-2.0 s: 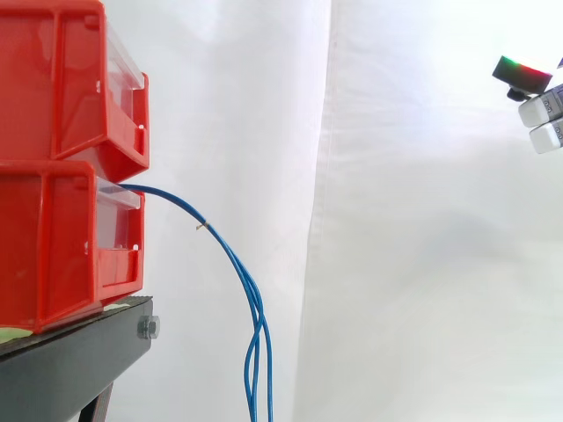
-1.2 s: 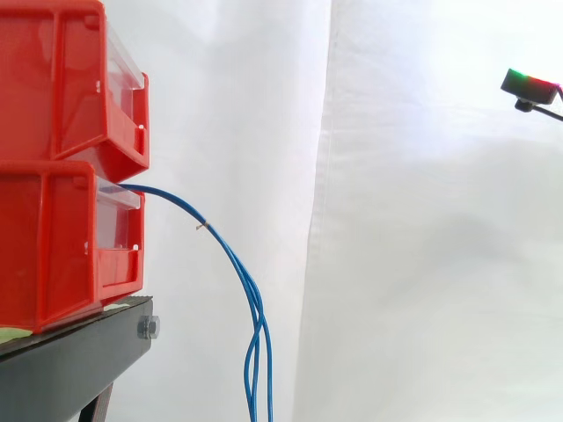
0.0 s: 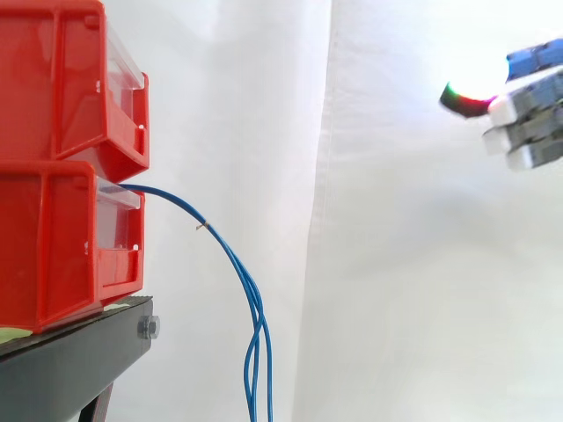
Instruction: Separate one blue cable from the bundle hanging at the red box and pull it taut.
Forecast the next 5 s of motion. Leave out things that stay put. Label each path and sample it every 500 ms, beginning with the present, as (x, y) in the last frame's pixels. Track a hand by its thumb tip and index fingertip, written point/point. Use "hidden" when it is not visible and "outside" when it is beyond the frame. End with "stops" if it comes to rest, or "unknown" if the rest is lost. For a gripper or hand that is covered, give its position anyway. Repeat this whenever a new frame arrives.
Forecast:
five-fingered robot hand: (561, 0)/(469, 73) (501, 33)/(402, 128) (393, 139)/(294, 225) (373, 173)/(272, 256) (352, 207)/(250, 287) (324, 230)/(223, 312) (318, 218)/(211, 307) (310, 221)/(200, 315) (286, 225)/(186, 305) (270, 227)/(182, 290) (261, 226)/(182, 276)

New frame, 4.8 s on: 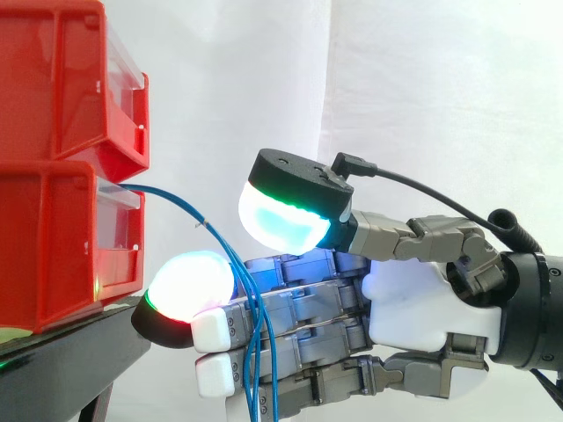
single blue cable: (245, 266) (246, 264) (268, 255) (299, 237) (303, 239) (315, 237) (315, 240) (301, 245) (298, 243) (309, 236) (314, 228)
tied blue cable bundle: (239, 268) (242, 266) (262, 257) (289, 233) (294, 235) (302, 231) (301, 234) (291, 241) (290, 240) (299, 232) (304, 224)
five-fingered robot hand: (264, 228)/(182, 282) (258, 222)/(181, 267) (247, 188)/(180, 227) (260, 169)/(207, 205) (264, 190)/(222, 211) (267, 185)/(230, 209) (270, 182)/(232, 219) (271, 194)/(234, 229) (274, 196)/(234, 226) (275, 202)/(241, 217) (280, 182)/(244, 210)

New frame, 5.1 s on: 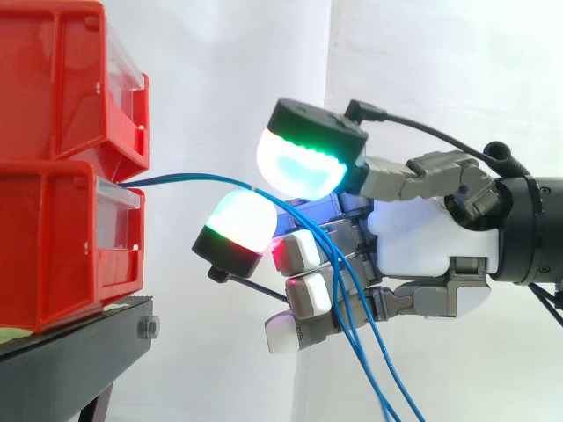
single blue cable: (315, 227) (310, 228) (317, 224) (317, 223) (316, 225) (319, 223) (321, 221) (327, 220) (330, 219) stops
tied blue cable bundle: (305, 222) (302, 224) (310, 221) (310, 219) (308, 221) (311, 219) (313, 216) (315, 212) (316, 212) (317, 212) (298, 229)
five-fingered robot hand: (281, 177)/(245, 209) (270, 187)/(245, 210) (290, 196)/(249, 208) (277, 183)/(252, 208) (288, 199)/(251, 209) (279, 169)/(254, 208) (276, 172)/(257, 205) (278, 174)/(259, 201) (286, 171)/(259, 199) (278, 159)/(260, 199) (288, 178)/(263, 199)

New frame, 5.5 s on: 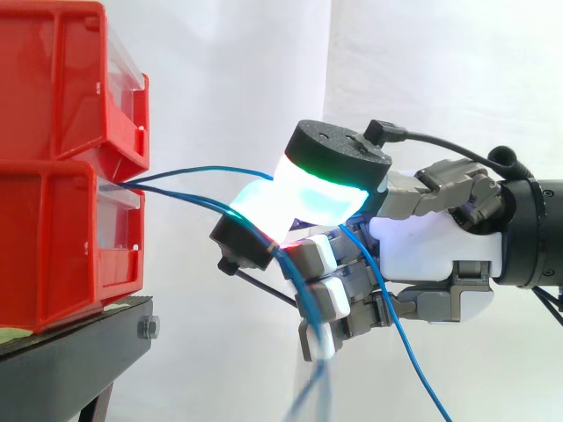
single blue cable: (331, 219) (328, 218) (325, 217) (327, 216) (327, 218) (327, 216) (325, 218) (323, 220) (327, 223) (341, 239) (342, 243)
tied blue cable bundle: (274, 250) (253, 260) (232, 270) (229, 271) stops
five-fingered robot hand: (302, 207)/(266, 200) (289, 191)/(265, 200) (275, 175)/(265, 200) (273, 166)/(265, 201) (273, 175)/(266, 203) (277, 172)/(265, 203) (278, 177)/(265, 204) (279, 183)/(267, 208) (281, 184)/(269, 210) (288, 205)/(276, 231) (293, 213)/(281, 238)

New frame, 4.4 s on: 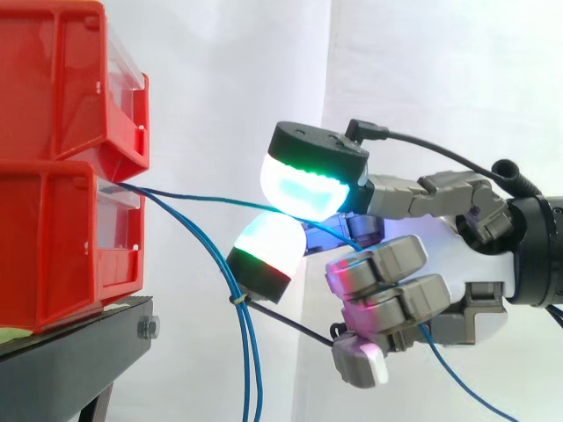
single blue cable: (341, 238) (340, 244) (347, 240) (340, 275) (344, 235) (348, 194) (352, 162) (352, 164) (349, 199) (348, 220) (350, 215)
five-fingered robot hand: (287, 202)/(275, 229) (293, 214)/(281, 239) (293, 208)/(284, 234) (316, 257)/(308, 284) (335, 219)/(327, 247) (354, 182)/(346, 209) (369, 153)/(361, 180) (369, 155)/(361, 182) (384, 189)/(373, 217) (393, 209)/(381, 237) (392, 204)/(379, 233)

